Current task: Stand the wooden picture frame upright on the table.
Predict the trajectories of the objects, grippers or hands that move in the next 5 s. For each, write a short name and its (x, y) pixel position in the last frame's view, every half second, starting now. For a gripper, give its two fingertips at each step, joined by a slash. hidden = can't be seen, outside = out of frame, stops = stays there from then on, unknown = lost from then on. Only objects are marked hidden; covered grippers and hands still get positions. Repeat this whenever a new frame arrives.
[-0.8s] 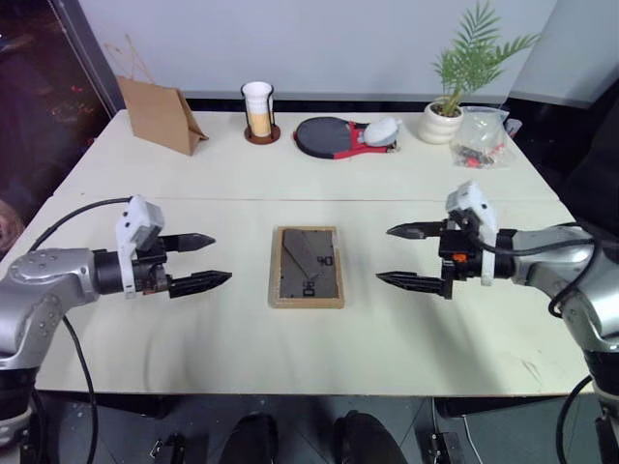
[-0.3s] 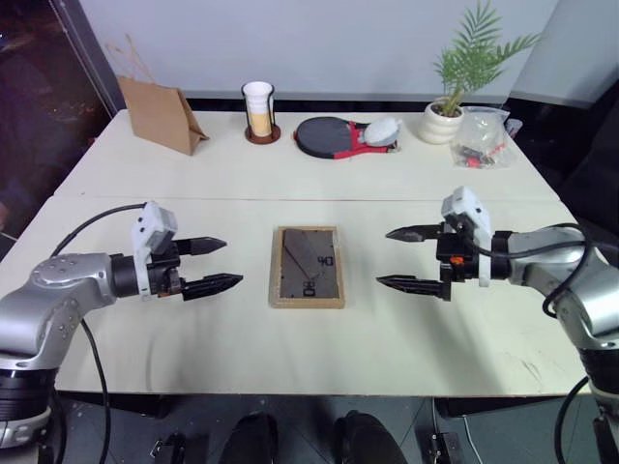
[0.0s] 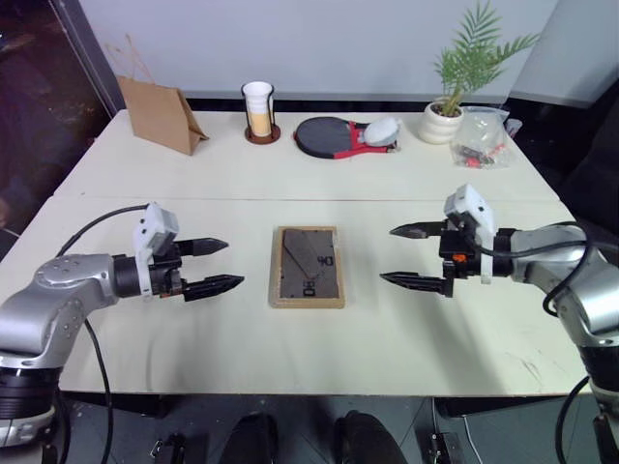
wooden picture frame: (308, 267) (308, 267) (308, 267) (308, 268) (308, 273) (308, 276) (308, 276) (299, 272) (294, 266) (301, 261) (305, 261)
left gripper: (229, 245)/(245, 278) (235, 238)/(249, 260) (258, 271)/(263, 276) (269, 290)/(270, 292) (271, 302)/(273, 304) (258, 289)/(263, 289) (262, 285)/(273, 281) (274, 294)/(287, 286) (278, 297)/(291, 287) (280, 297)/(290, 290) (288, 304)/(296, 298)
right gripper: (389, 232)/(379, 276) (378, 227)/(369, 251) (361, 261)/(357, 266) (349, 286)/(348, 288) (346, 299)/(345, 301) (356, 289)/(353, 291) (355, 289)/(352, 290) (336, 295)/(333, 296) (330, 298)/(327, 299) (341, 257)/(337, 265) (323, 214)/(311, 237)

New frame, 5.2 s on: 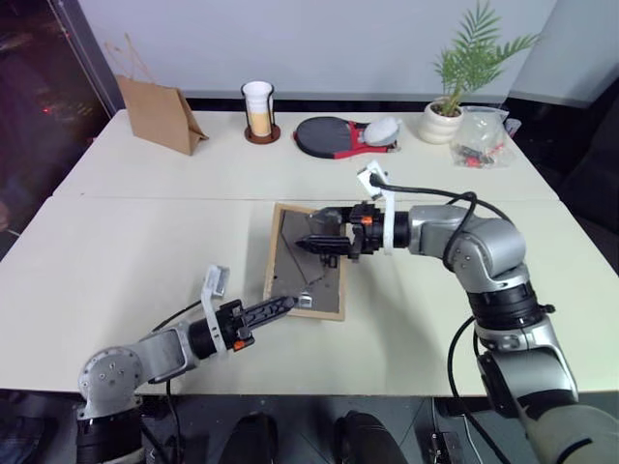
wooden picture frame: (307, 261) (301, 263) (288, 255) (284, 254) (280, 253) (281, 265) (287, 268) (291, 265) (298, 232) (298, 244) (309, 247)
left gripper: (291, 305)/(298, 300) (287, 306)/(294, 301) (279, 295)/(284, 288) (272, 298)/(278, 289) (265, 301)/(271, 289) (265, 314)/(272, 302) (270, 320)/(277, 309) (257, 321)/(268, 321) (222, 278)/(236, 309) (232, 254)/(247, 283) (237, 260)/(253, 288)
right gripper: (309, 215)/(294, 243) (299, 211)/(283, 245) (294, 211)/(282, 250) (305, 217)/(296, 221) (315, 223)/(310, 192) (301, 239)/(292, 218) (300, 236)/(291, 228) (305, 241)/(298, 241) (323, 249)/(315, 271) (319, 268)/(313, 287) (328, 268)/(323, 299)

